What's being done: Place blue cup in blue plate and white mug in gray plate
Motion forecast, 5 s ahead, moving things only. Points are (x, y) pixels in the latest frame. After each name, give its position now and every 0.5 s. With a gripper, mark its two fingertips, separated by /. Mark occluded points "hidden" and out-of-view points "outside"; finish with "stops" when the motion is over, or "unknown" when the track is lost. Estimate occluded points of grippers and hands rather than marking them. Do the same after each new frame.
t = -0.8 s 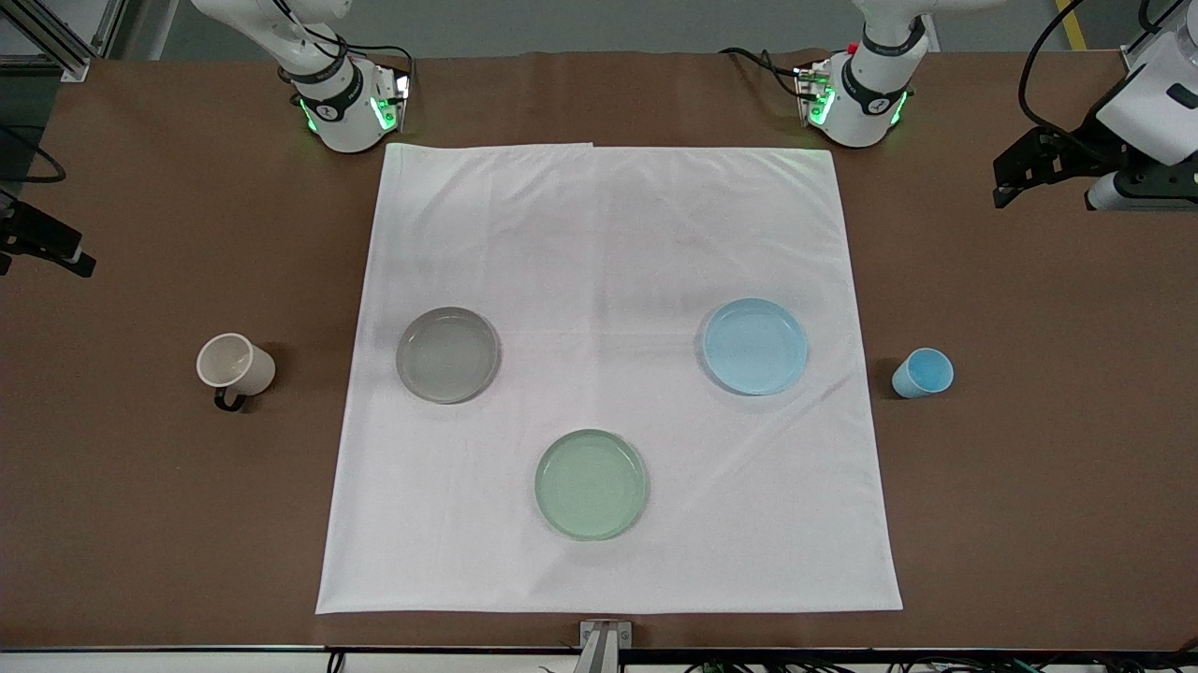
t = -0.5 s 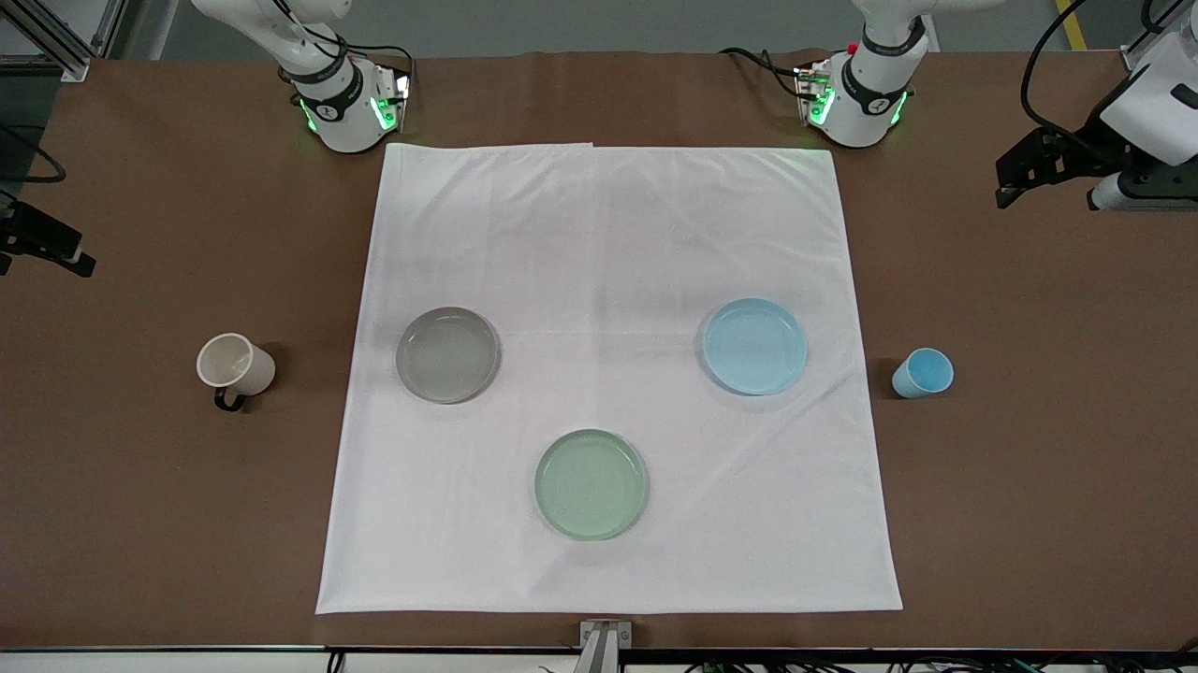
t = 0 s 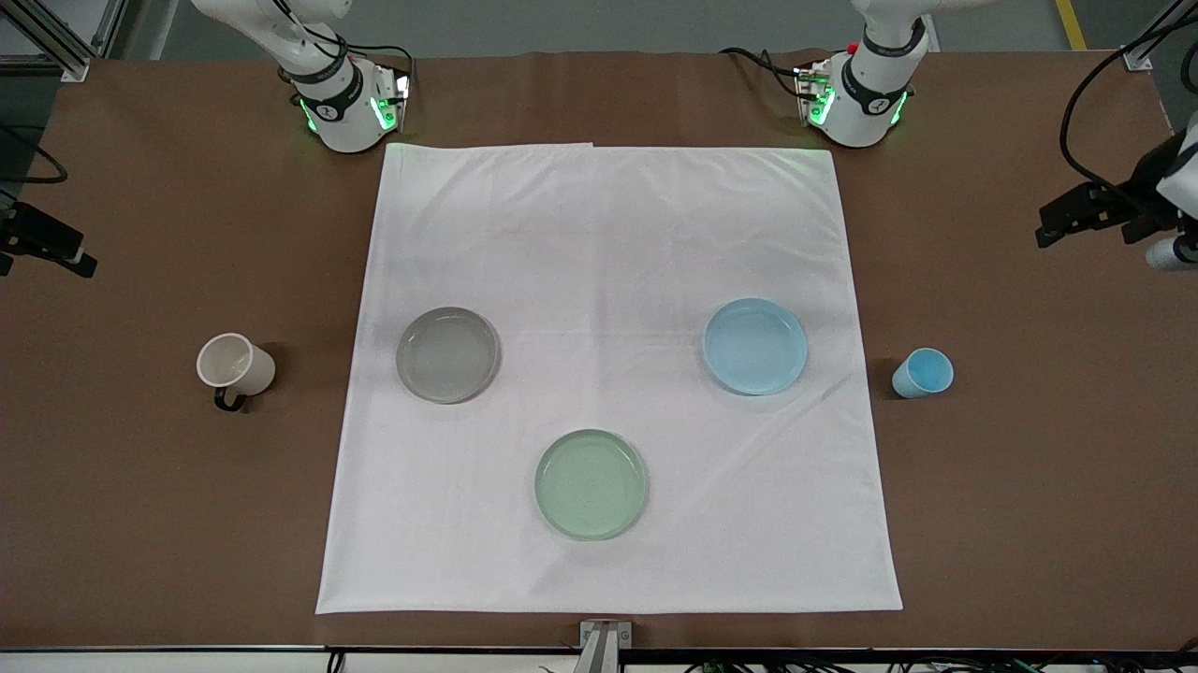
blue cup: (923, 372) (923, 372) (923, 372) (923, 372) (918, 372) (882, 362) (839, 344) (795, 324) (777, 317) (769, 320) (767, 323)
white mug with black handle: (236, 366) (236, 366) (236, 366) (236, 366) (236, 366) (236, 366) (231, 361) (226, 355) (289, 328) (394, 328) (423, 334)
robot's left gripper: (1041, 243)/(1119, 239) (999, 333)/(1061, 326) (953, 365)/(1003, 360) (937, 373)/(967, 371) (934, 372)/(936, 372) (907, 367)/(909, 367) (826, 334)/(827, 334) (799, 321)/(801, 321) (792, 316)/(794, 316) (782, 319)/(784, 318) (778, 322)/(780, 321)
robot's right gripper: (13, 269)/(91, 270) (47, 303)/(119, 306) (130, 410)/(186, 413) (182, 415)/(233, 418) (207, 406)/(239, 406) (213, 405)/(231, 406) (216, 402)/(228, 403) (213, 398)/(223, 398) (264, 367)/(276, 367) (393, 364)/(405, 364) (419, 378)/(429, 378)

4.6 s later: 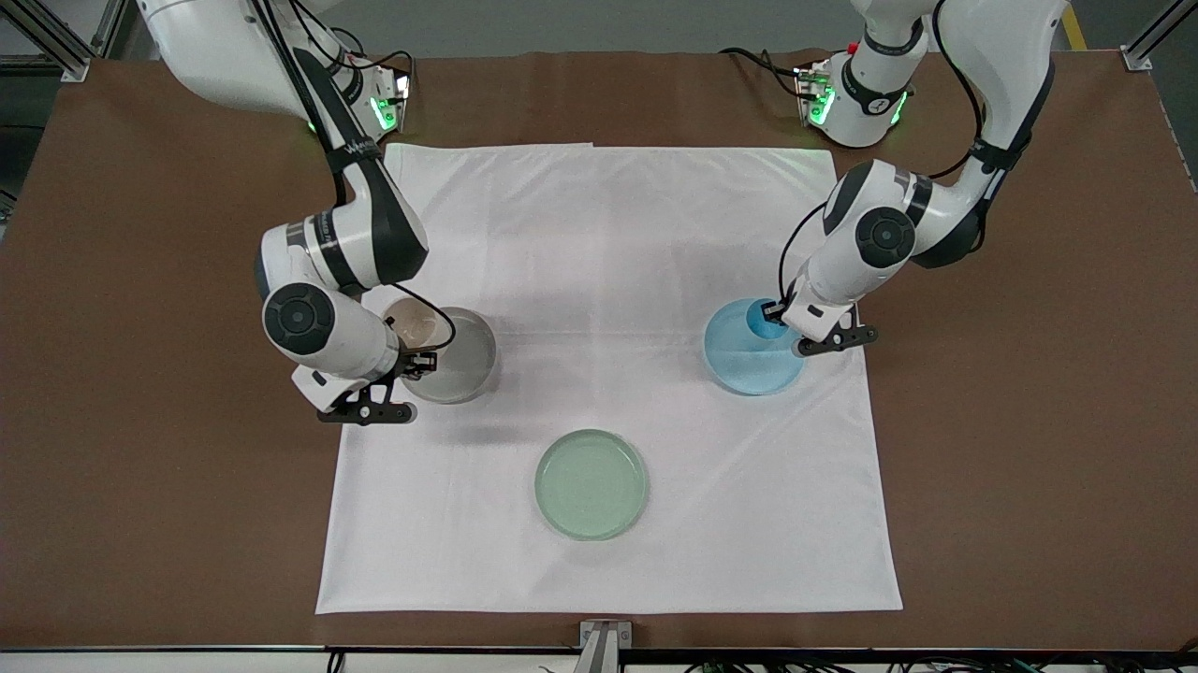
robot's left gripper: (780, 320)/(782, 320) (778, 322)/(780, 322) (767, 335)/(798, 327) (833, 374)/(885, 354) (946, 390)/(1009, 369) (1037, 356)/(1112, 339) (1038, 253)/(1118, 240) (1037, 228)/(1114, 217) (1018, 225)/(1094, 215) (984, 199)/(1061, 194) (979, 203)/(1057, 199)
robot's right gripper: (403, 370)/(414, 370) (420, 379)/(431, 379) (424, 379)/(434, 379) (426, 380)/(437, 380) (394, 361)/(436, 362) (216, 266)/(278, 270) (142, 262)/(203, 265) (73, 268)/(144, 271) (32, 269)/(111, 272) (22, 268)/(102, 271) (22, 268)/(102, 271)

